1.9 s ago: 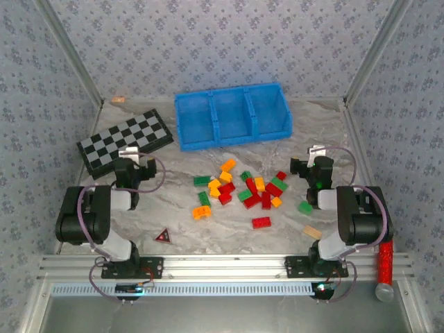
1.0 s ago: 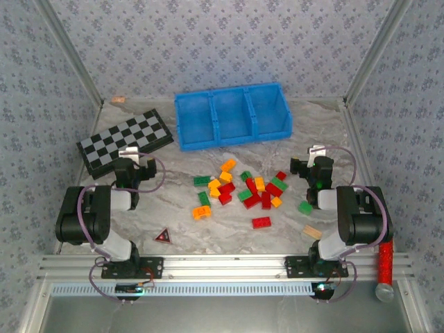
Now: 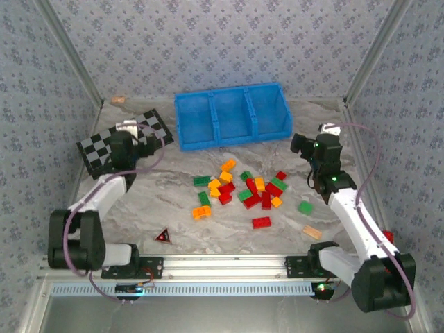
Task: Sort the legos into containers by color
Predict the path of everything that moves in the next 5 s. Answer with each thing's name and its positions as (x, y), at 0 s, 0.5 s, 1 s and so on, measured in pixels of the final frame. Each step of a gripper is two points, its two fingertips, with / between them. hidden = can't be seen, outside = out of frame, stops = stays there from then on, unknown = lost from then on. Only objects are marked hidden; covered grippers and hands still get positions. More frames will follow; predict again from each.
green square lego brick: (305, 207) (305, 207) (305, 207) (305, 208) (305, 208) (305, 208) hidden hidden hidden (262, 130) (261, 130)
robot's left gripper: (122, 139)/(148, 137) (126, 130)/(154, 133) (155, 147)/(180, 157) (171, 160)/(192, 175) (198, 175)/(216, 193) (223, 193)/(240, 212) (230, 205)/(244, 226) (228, 210)/(242, 231) (231, 209)/(246, 230) (250, 213)/(261, 235) (257, 214)/(266, 236)
robot's right gripper: (301, 136)/(326, 144) (298, 177)/(319, 192) (300, 197)/(317, 210) (301, 199)/(315, 209) (301, 201)/(310, 207) (305, 179)/(313, 184) (293, 126)/(303, 128) (269, 115)/(277, 114) (261, 115)/(271, 113) (261, 116)/(275, 113) (269, 118)/(287, 116)

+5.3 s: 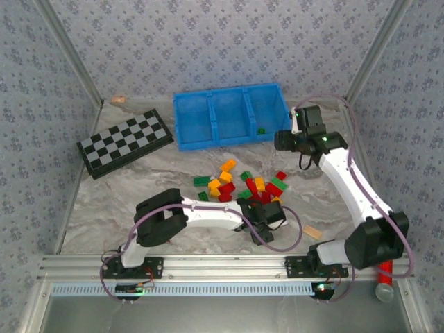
long red lego brick: hidden (266, 227) (233, 191) (213, 147) hidden hidden hidden hidden (194, 137) stops
small yellow lego brick: (276, 202) (276, 202) (276, 202) (276, 202) (276, 202) (276, 202) (278, 204) (279, 205) (280, 208) (274, 191) (260, 142)
robot's left gripper: (260, 221)/(266, 237) (261, 228)/(264, 234) (234, 196)/(238, 200) (194, 137)/(201, 138) (191, 133)/(197, 133) (196, 130)/(201, 131) (191, 135)/(202, 136) (189, 137)/(202, 138) (180, 130)/(195, 131) (166, 167)/(183, 168) (169, 198)/(186, 197)
robot's right gripper: (280, 140)/(298, 139) (289, 163)/(307, 168) (280, 188)/(298, 194) (275, 199)/(290, 203) (273, 196)/(288, 203) (273, 196)/(286, 204) (274, 198)/(286, 205) (275, 200)/(285, 205) (277, 202)/(284, 205) (276, 193)/(283, 196) (255, 138)/(262, 138)

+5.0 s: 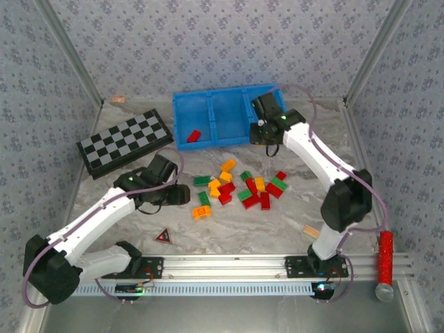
small yellow lego brick: (260, 142) hidden hidden hidden (229, 136) stops
red square lego brick: (225, 198) (225, 198) (225, 198) (225, 198) (225, 199) (225, 199) hidden hidden hidden hidden (198, 137)
robot's left gripper: (169, 198)/(186, 197) (183, 204)/(200, 204) (198, 197)/(216, 197) (211, 198)/(229, 196) (216, 199)/(232, 195) (218, 201)/(230, 197) (218, 202)/(227, 199) (208, 158)/(218, 155) (195, 132)/(204, 128) (192, 133)/(201, 130) (190, 136)/(202, 132)
robot's right gripper: (255, 138)/(262, 139) (227, 122)/(234, 120) (229, 133)/(235, 131) (227, 134)/(237, 131) (225, 124)/(237, 121) (231, 106)/(244, 104) (249, 124)/(265, 122) (262, 170)/(283, 164) (239, 198)/(258, 179) (221, 205)/(235, 184) (217, 219)/(217, 194)

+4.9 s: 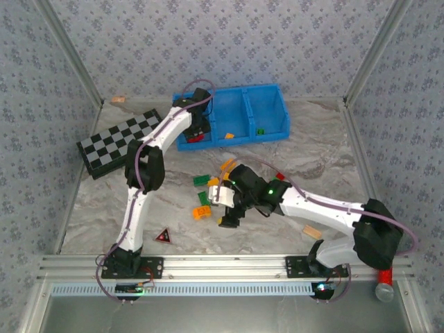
yellow rounded lego piece: (201, 212) (201, 212) (201, 212) (202, 213) (208, 208) (232, 168) (234, 128) hidden hidden hidden (226, 119)
robot's left gripper: (191, 136)/(202, 132) (190, 131)/(203, 126) (184, 111)/(199, 104) (163, 127)/(178, 120) (149, 135)/(166, 128) (156, 153)/(173, 148) (176, 180)/(193, 179) (191, 192)/(209, 193) (226, 196)/(242, 204) (250, 196)/(267, 203) (261, 205)/(276, 210)
robot's right gripper: (218, 220)/(220, 194) (209, 222)/(206, 197) (203, 227)/(197, 205) (202, 224)/(198, 211) (205, 218)/(204, 210) (243, 169)/(247, 162) (231, 127)/(237, 122) (221, 120)/(226, 116) (220, 123)/(225, 119) (220, 126)/(230, 119) (220, 114)/(231, 106)

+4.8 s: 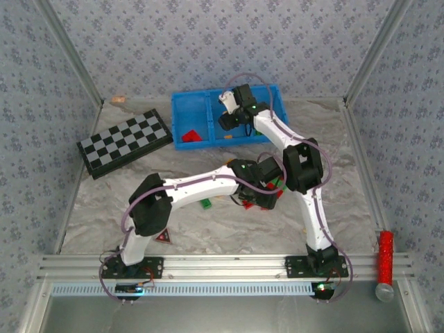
long red lego brick: (265, 201) hidden (265, 201) (265, 201) (265, 201) hidden hidden (228, 144) hidden hidden hidden
robot's left gripper: (253, 198)/(269, 204) (261, 208)/(277, 213) (256, 208)/(271, 212) (260, 205)/(274, 207) (260, 206)/(274, 208) (260, 207)/(267, 208) (252, 201)/(259, 202) (207, 141)/(214, 140) (193, 130)/(200, 129) (189, 136)/(195, 135) (188, 138)/(196, 136)
robot's right gripper: (222, 122)/(233, 115) (224, 104)/(238, 94) (244, 99)/(265, 85) (271, 102)/(295, 95) (274, 103)/(298, 98) (278, 107)/(301, 103) (290, 126)/(315, 124) (258, 179)/(278, 175) (225, 205)/(246, 200) (201, 207)/(220, 200) (196, 209)/(213, 202)

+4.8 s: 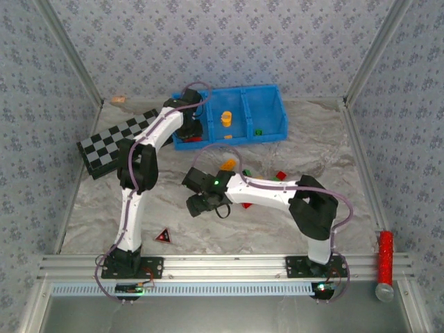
long green lego brick: hidden hidden (204, 200) hidden hidden hidden hidden hidden hidden (261, 128) (261, 128)
robot's left gripper: (189, 137)/(196, 136) (186, 138)/(198, 136) (190, 132)/(202, 129) (185, 114)/(199, 111) (174, 133)/(189, 131) (184, 180)/(201, 179) (192, 189)/(208, 185) (199, 194)/(215, 188) (205, 191)/(220, 185) (205, 194)/(220, 188) (206, 195)/(216, 191)
robot's right gripper: (196, 208)/(213, 201) (196, 207)/(212, 200) (198, 205)/(211, 199) (203, 205)/(209, 202) (238, 197)/(245, 195) (272, 147)/(279, 148) (268, 120)/(274, 120) (261, 117)/(267, 117) (259, 122)/(268, 121) (259, 123)/(269, 123) (260, 126)/(271, 125)

